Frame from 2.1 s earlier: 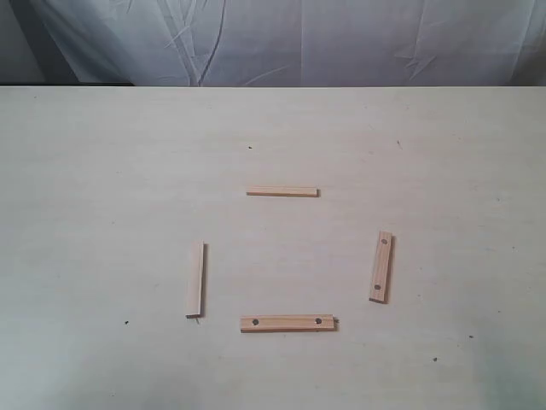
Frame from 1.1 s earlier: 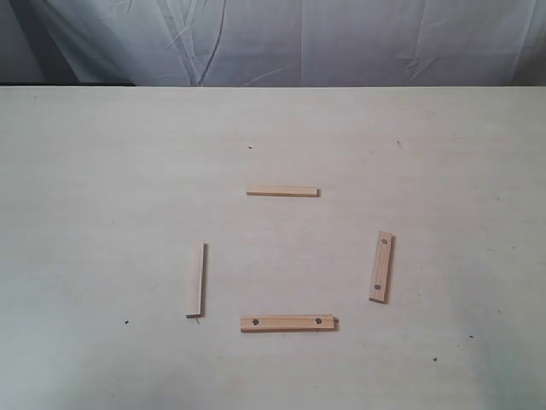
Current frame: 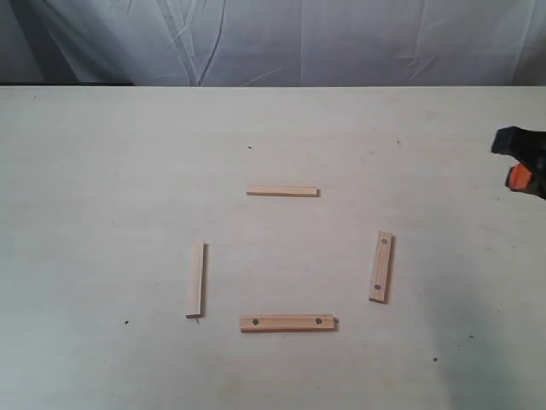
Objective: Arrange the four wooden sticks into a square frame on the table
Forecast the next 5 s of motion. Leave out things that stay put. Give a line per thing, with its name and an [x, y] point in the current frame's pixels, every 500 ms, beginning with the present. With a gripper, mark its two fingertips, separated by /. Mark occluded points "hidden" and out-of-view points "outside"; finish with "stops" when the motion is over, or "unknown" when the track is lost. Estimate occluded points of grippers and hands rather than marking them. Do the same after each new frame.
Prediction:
wooden stick with two dots: [381, 266] [381, 266] [381, 266] [380, 266] [380, 266] [378, 266] [371, 266] [375, 261] [387, 243] [396, 229] [389, 228]
robot's left gripper: outside [101, 224]/[101, 225] [124, 218]/[124, 218] [131, 215]/[131, 215] [138, 219]/[146, 218] [139, 219]/[165, 218] [140, 219]/[166, 218] [141, 219]/[167, 218] [185, 274]/[211, 278] [187, 274]/[212, 279] [185, 274]/[206, 280]
robot's right gripper: [512, 181]/[512, 181] [379, 244]/[403, 250] [372, 264]/[399, 270] [386, 263]/[387, 264] [368, 257]/[405, 258] [370, 267]/[391, 268] [360, 257]/[398, 259] [364, 273]/[380, 273] [388, 235]/[405, 236] stops

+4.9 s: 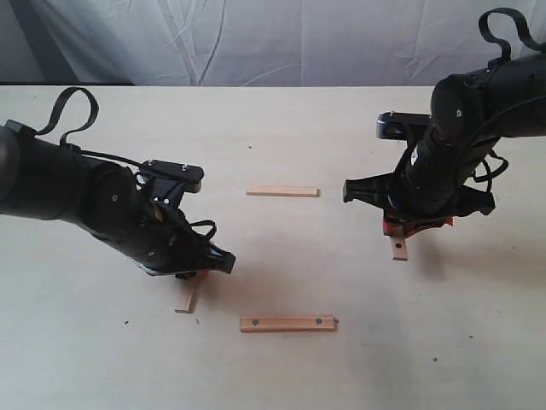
plain wooden stick: [195, 275] [185, 272] [145, 252] [150, 250] [173, 242] [207, 228] [242, 215] [254, 212] stops
wooden stick with two dots: [395, 228] [365, 226] [315, 211] [311, 209] [310, 209] [309, 211] [309, 213] [309, 214] [312, 212] hidden hidden
robot's left gripper: [185, 273]/[209, 279] [179, 266]/[194, 271] [145, 248]/[161, 249] [149, 245]/[165, 245] [150, 245]/[165, 245] [150, 245]/[166, 244] [247, 202]/[263, 204] [252, 198]/[267, 201] [251, 208]/[265, 211] [237, 178]/[262, 182] [76, 141]/[76, 140]
robot's right gripper: [386, 232]/[403, 233] [353, 228]/[370, 229] [304, 215]/[320, 217] [301, 216]/[316, 218] [299, 218]/[314, 221] [291, 214]/[321, 219] [387, 156]/[398, 160] [395, 156]/[405, 158] [394, 154]/[407, 158] [379, 161]/[410, 165] [285, 316]/[294, 288]

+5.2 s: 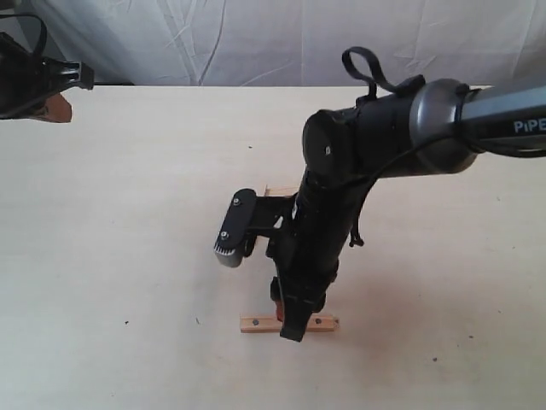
plain wooden stick: [284, 194] [284, 194] [284, 194] [284, 194] [284, 194] [285, 195] [290, 195] [295, 196] stops
wooden stick with two dots: [288, 323] [288, 323] [291, 314] [295, 271] [289, 228] [275, 229] [266, 228] [270, 229] stops
robot's left gripper: [71, 116]/[72, 116] [72, 112]/[73, 112] [73, 112]/[73, 112] [73, 106]/[74, 106] [74, 106]/[74, 106] [74, 105]/[75, 105] [81, 112]/[81, 112] [94, 131]/[94, 131] [134, 132]/[134, 132] outside outside
robot's right gripper: [283, 327]/[289, 296] [279, 334]/[282, 300] [284, 340]/[286, 317] [294, 240]/[295, 224] [287, 237]/[285, 222] [274, 238]/[273, 223] [258, 232]/[260, 218] [264, 240]/[271, 219] [358, 176]/[359, 176] [506, 133]/[507, 133] outside

